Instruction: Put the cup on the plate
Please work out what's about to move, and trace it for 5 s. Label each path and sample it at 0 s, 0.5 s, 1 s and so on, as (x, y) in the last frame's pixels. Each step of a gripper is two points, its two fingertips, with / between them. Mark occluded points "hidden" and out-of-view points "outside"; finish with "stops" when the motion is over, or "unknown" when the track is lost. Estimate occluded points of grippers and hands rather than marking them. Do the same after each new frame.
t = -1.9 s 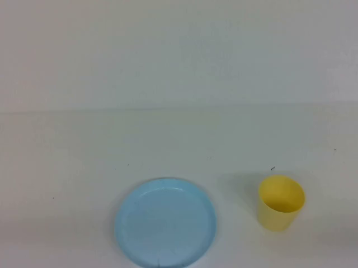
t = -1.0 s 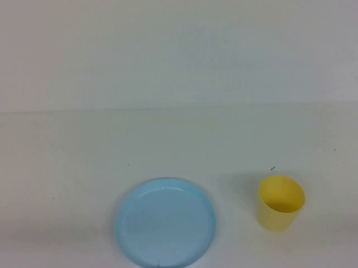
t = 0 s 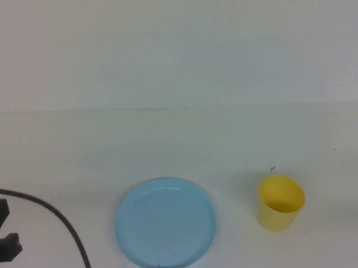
light blue plate: (166, 223) (166, 223) (166, 223) (166, 223) (165, 224) (164, 223) (177, 196) (197, 204) (200, 207) stops
robot's left gripper: outside (65, 179)/(91, 185) (101, 191)/(123, 199) (114, 207)/(135, 214) (110, 225)/(130, 233) (122, 220)/(123, 220) (151, 153)/(151, 153) (168, 171)/(171, 172) (161, 124)/(179, 133) (64, 37)/(93, 61) outside
robot's right gripper: outside outside outside outside outside outside outside outside outside (302, 161)/(313, 154) (287, 188)/(305, 177)

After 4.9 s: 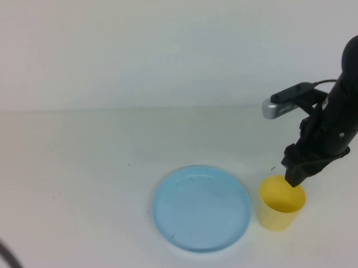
yellow cup: (280, 203) (284, 206) (293, 198) (265, 174) (207, 165) (204, 175) (200, 184) stops
robot's left gripper: outside outside outside outside outside outside outside outside outside outside (5, 206)/(5, 206)
robot's right gripper: (289, 183)/(307, 172) (285, 201)/(297, 193) (299, 207)/(300, 206) (279, 159)/(280, 158) (209, 166)/(210, 165) (207, 178)/(208, 177) (202, 187)/(211, 178) (185, 123)/(204, 111) (240, 26)/(242, 24) (308, 163)/(308, 163) outside

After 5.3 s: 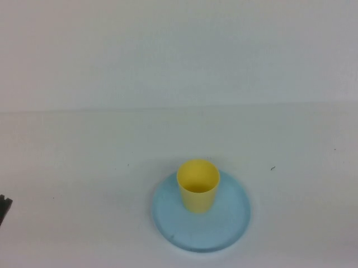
robot's left gripper: (5, 206)/(5, 206) (6, 210)/(6, 210) (6, 210)/(6, 210) (5, 210)/(5, 210) outside outside outside outside outside stops

